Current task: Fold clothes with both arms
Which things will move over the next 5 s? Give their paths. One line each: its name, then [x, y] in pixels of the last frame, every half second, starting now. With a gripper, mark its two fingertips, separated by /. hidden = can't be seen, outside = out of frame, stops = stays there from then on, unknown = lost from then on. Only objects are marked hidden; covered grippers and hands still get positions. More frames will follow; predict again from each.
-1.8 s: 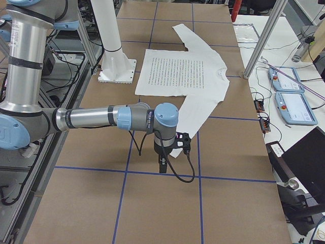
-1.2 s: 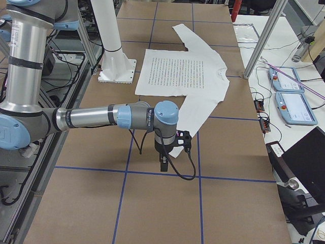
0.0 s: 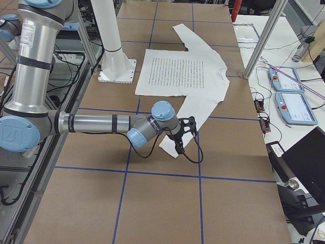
white long-sleeve printed shirt: [188, 82] [188, 82] [188, 82] [188, 82] [188, 82] [188, 82] [188, 80] [187, 78] [186, 75] [185, 73] [185, 72]
robot's right gripper: [181, 135]/[183, 151] [179, 140]/[179, 154] [176, 147]/[177, 159] [175, 149]/[176, 160] [175, 151]/[175, 156] [177, 148]/[177, 148] [188, 126]/[188, 126] [203, 91]/[203, 92] [207, 60]/[207, 60] [206, 47]/[206, 47] [202, 40]/[201, 45]

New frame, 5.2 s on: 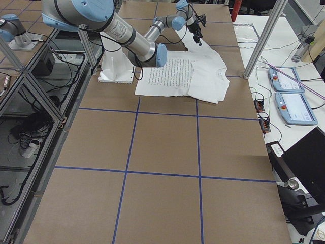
robot's left gripper: outside outside [186, 6]/[182, 10] [181, 17]/[176, 22] [177, 24]/[173, 28] [176, 26]/[173, 28] [176, 27]/[173, 29] [174, 28]/[174, 28] [182, 22]/[182, 22] [198, 18]/[198, 18] [206, 28]/[206, 28]
robot's right gripper: [202, 39]/[201, 46] [205, 47]/[204, 54] [206, 64]/[208, 73] [201, 74]/[205, 84] [200, 75]/[203, 86] stops

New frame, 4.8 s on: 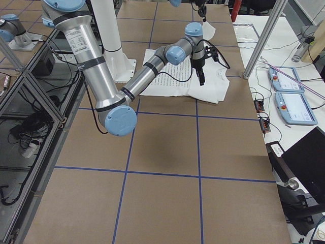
robot's left gripper: [205, 22]/[205, 22] [204, 41]/[204, 41] [191, 67]/[191, 67] [189, 68]/[187, 70] [201, 34]/[195, 38] [205, 19]/[199, 24] stops
robot's right gripper: [198, 75]/[202, 85] [198, 75]/[202, 85] [198, 75]/[202, 86] [198, 73]/[201, 84] [198, 66]/[200, 75] [200, 65]/[200, 71] [197, 69]/[197, 74] [195, 73]/[195, 77] [195, 76]/[195, 80] [194, 78]/[194, 81] [194, 79]/[194, 80]

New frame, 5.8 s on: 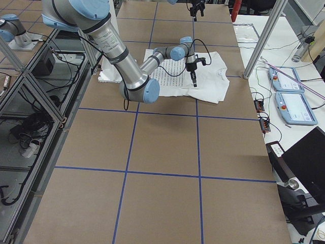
robot's left gripper: [202, 17]/[196, 22] [202, 17]/[195, 22] [197, 23]/[192, 28] [179, 33]/[176, 38] [161, 40]/[159, 45] [153, 43]/[151, 49] [150, 47]/[148, 52] [149, 48]/[148, 52] [148, 49]/[147, 52] [148, 50]/[148, 50] [147, 49]/[147, 49]
robot's right gripper: [195, 87]/[195, 87] [194, 87]/[195, 89] [188, 73]/[190, 80] [170, 71]/[170, 79] [156, 74]/[154, 83] [154, 76]/[152, 85] [153, 76]/[152, 85] [153, 76]/[151, 85] [153, 76]/[151, 85] [151, 77]/[150, 86] [147, 82]/[145, 91]

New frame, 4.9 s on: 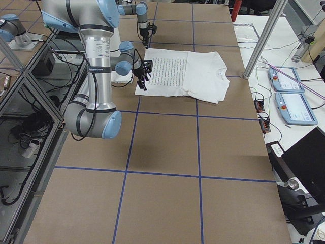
white long-sleeve printed shirt: [183, 75] [183, 75] [183, 75] [183, 75] [183, 74] [182, 73] [178, 71] [179, 70] [186, 71] [188, 73] [189, 74]
robot's left gripper: [147, 49]/[147, 49] [147, 48]/[147, 48] [147, 48]/[147, 48] [147, 48]/[147, 48] [147, 48]/[147, 48] [145, 43]/[145, 43] [138, 25]/[138, 25] [153, 23]/[153, 23] [180, 23]/[180, 23] [196, 30]/[196, 30] [203, 42]/[203, 42]
robot's right gripper: [148, 81]/[146, 90] [142, 89]/[141, 94] [139, 90]/[138, 94] [139, 91]/[138, 94] [138, 93]/[138, 93] [139, 88]/[139, 89] [134, 73]/[134, 73] [152, 66]/[151, 66] [182, 67]/[182, 67] [204, 74]/[204, 74] [210, 83]/[210, 83]

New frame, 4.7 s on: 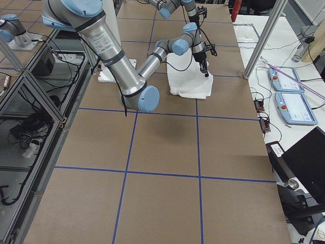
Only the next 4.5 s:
white long-sleeve printed shirt: [189, 74] [189, 74] [190, 74] [190, 74] [191, 74] [191, 74] [191, 74] [192, 73] [198, 65] [203, 58]
robot's left gripper: [199, 34]/[199, 34] [203, 45]/[203, 45] [201, 44]/[200, 46] [189, 34]/[186, 40] [178, 42]/[176, 46] [172, 48]/[169, 53] [170, 51]/[168, 55] [170, 51]/[170, 51] [189, 40]/[189, 40] [215, 37]/[215, 38]
robot's right gripper: [207, 76]/[207, 76] [211, 85]/[211, 85] [211, 83]/[212, 86] [207, 81]/[209, 89] [206, 81]/[208, 90] [206, 81]/[208, 90] [206, 81]/[208, 89] [206, 81]/[208, 89] [205, 80]/[207, 88] [201, 75]/[203, 84]

